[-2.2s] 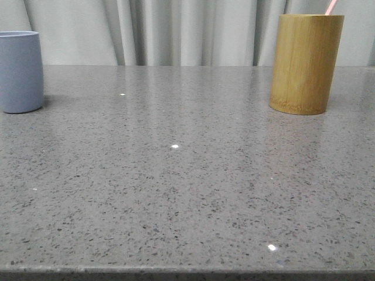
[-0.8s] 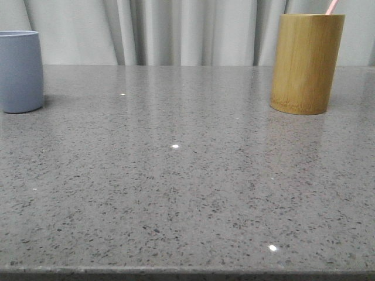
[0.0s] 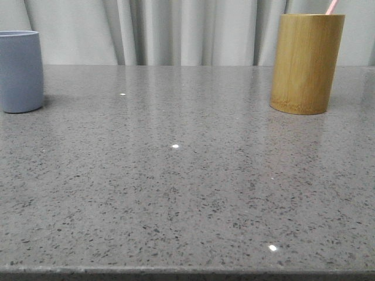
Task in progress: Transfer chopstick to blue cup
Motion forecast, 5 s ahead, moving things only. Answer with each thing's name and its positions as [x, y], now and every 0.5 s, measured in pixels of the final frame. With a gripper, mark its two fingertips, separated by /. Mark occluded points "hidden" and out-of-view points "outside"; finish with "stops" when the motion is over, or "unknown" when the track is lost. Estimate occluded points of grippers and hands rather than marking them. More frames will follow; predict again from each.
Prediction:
blue cup: [18, 71] [18, 71] [18, 71] [18, 71] [18, 71] [18, 71] [16, 70] [49, 50] [107, 18] [162, 58] [163, 69]
black gripper: outside outside outside outside outside outside outside outside outside [137, 36]/[149, 32] [138, 47]/[150, 43]

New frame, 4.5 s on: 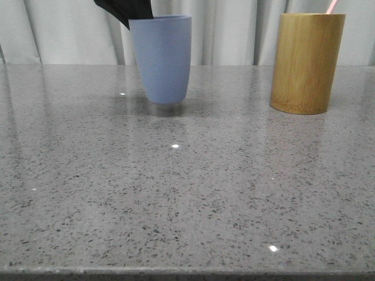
blue cup: [162, 58] [163, 69] [163, 73] stops
black gripper: [137, 36]/[149, 32] [138, 47]/[150, 43] outside outside outside outside outside outside outside outside outside

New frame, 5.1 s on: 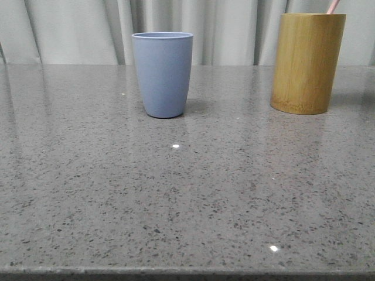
pink chopstick: [321, 31] [314, 19] [306, 7] [302, 0] hidden [173, 17] [171, 30] [170, 33] stops

